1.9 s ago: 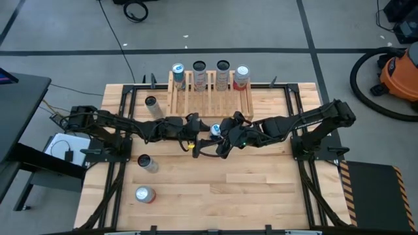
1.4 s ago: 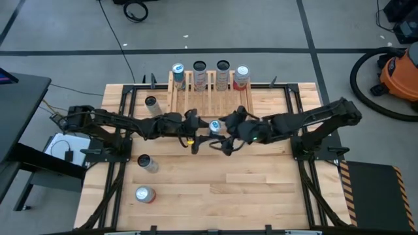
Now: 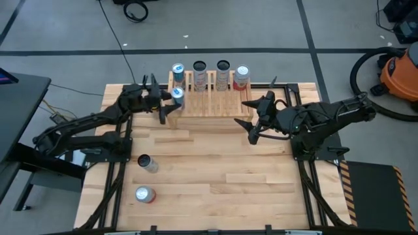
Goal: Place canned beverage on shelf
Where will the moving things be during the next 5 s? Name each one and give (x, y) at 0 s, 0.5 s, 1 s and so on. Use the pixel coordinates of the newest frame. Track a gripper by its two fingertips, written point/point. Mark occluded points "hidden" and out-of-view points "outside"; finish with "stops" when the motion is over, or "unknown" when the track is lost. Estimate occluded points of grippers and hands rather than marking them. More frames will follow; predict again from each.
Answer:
robot's left gripper: (179, 96)/(181, 104) (179, 95)/(181, 103) (180, 94)/(182, 103) (180, 94)/(182, 104) (175, 89)/(178, 100) (169, 90)/(171, 100) (162, 101)/(161, 114) (161, 104)/(160, 117) (163, 115)/(160, 128) (164, 121)/(161, 135) (165, 129)/(162, 142)
robot's right gripper: (234, 119)/(242, 103) (234, 119)/(242, 103) (235, 120)/(242, 104) (235, 120)/(242, 104) (234, 121)/(242, 106) (234, 121)/(242, 106) (230, 135)/(233, 118) (226, 146)/(225, 125) (225, 147)/(224, 126) (223, 138)/(225, 118) (223, 138)/(226, 117)

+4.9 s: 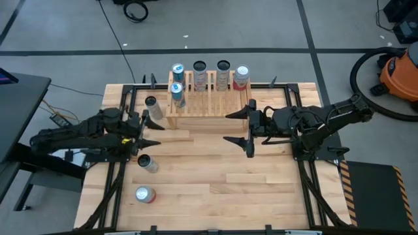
silver can with black top: (148, 163) (148, 163) (148, 163) (148, 163) (148, 163) (147, 164) (147, 165) (146, 166) (155, 157) (168, 140) (185, 117)
robot's left gripper: (165, 130)/(162, 143) (159, 135)/(157, 148) (149, 146)/(150, 159) (145, 154)/(148, 166) (144, 154)/(147, 167) (143, 156)/(147, 168) (143, 158)/(146, 169) (143, 159)/(145, 169) (150, 149)/(152, 159) (164, 131)/(164, 142) (182, 108)/(182, 120)

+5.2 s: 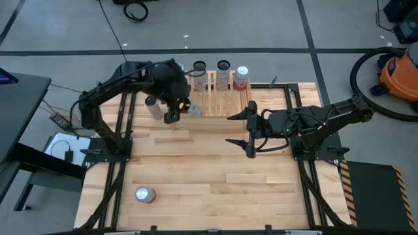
silver can with black top: (191, 108) (196, 104) (198, 101) (197, 100) (197, 100) (197, 101) (197, 99) stops
robot's left gripper: (186, 99)/(186, 111) (191, 96)/(191, 107) (193, 92)/(192, 104) (193, 93)/(192, 104) (195, 93)/(195, 105) (195, 94)/(194, 105) (194, 91)/(193, 106) (189, 93)/(188, 109) (174, 102)/(171, 119) (171, 100)/(168, 118) (170, 101)/(168, 118)
robot's right gripper: (226, 140)/(227, 119) (222, 120)/(226, 101) (212, 116)/(214, 97) (200, 110)/(201, 92) (197, 111)/(198, 94) (198, 109)/(198, 97) (200, 104)/(203, 92) (198, 99)/(202, 88) (197, 96)/(202, 86) (194, 101)/(198, 91) (195, 100)/(199, 91)

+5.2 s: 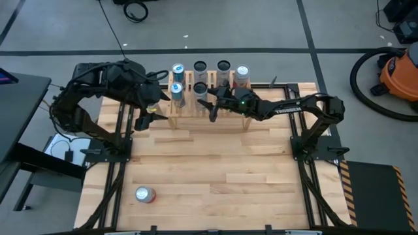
robot's right gripper: (199, 99)/(203, 90) (200, 99)/(204, 90) (199, 101)/(203, 91) (199, 100)/(203, 90) (199, 98)/(203, 87) (198, 100)/(203, 89) (198, 100)/(203, 88) (199, 100)/(204, 87) (206, 100)/(211, 86) (216, 107)/(219, 92) (220, 121)/(220, 105)

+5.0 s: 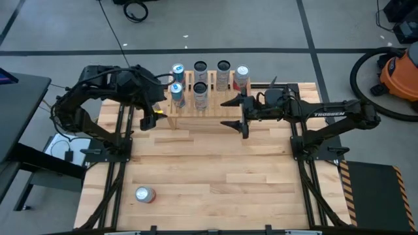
robot's left gripper: (166, 100)/(167, 116) (164, 101)/(167, 117) (152, 98)/(157, 112) (144, 86)/(153, 97) (146, 86)/(155, 96) (139, 91)/(149, 101) (143, 95)/(151, 104) (146, 96)/(153, 105) (148, 100)/(156, 109) (148, 100)/(155, 109) (148, 95)/(155, 105)
robot's right gripper: (220, 121)/(220, 105) (220, 124)/(220, 107) (221, 131)/(221, 114) stops

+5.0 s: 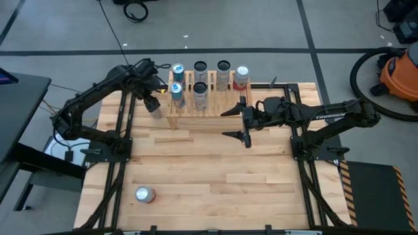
white can with black top: (153, 107) (153, 107) (153, 108) (152, 109) (149, 109) (147, 109) (150, 106) (157, 116) (160, 125) (167, 132) (174, 136)
robot's left gripper: (148, 95)/(155, 105) (146, 95)/(153, 104) (147, 99)/(155, 108) (147, 101)/(153, 109) (146, 100)/(152, 108) (141, 102)/(147, 109) (141, 98)/(147, 107) (151, 104)/(155, 113) (153, 111)/(156, 121) (158, 119)/(161, 130) (171, 126)/(172, 137)
robot's right gripper: (222, 134)/(220, 116) (222, 135)/(221, 117) (222, 135)/(221, 117) (222, 135)/(221, 117) (222, 135)/(221, 117) (222, 135)/(221, 117) (222, 134)/(220, 116) (221, 133)/(219, 115) (220, 134)/(218, 116) (198, 137)/(197, 120) (190, 139)/(189, 123)

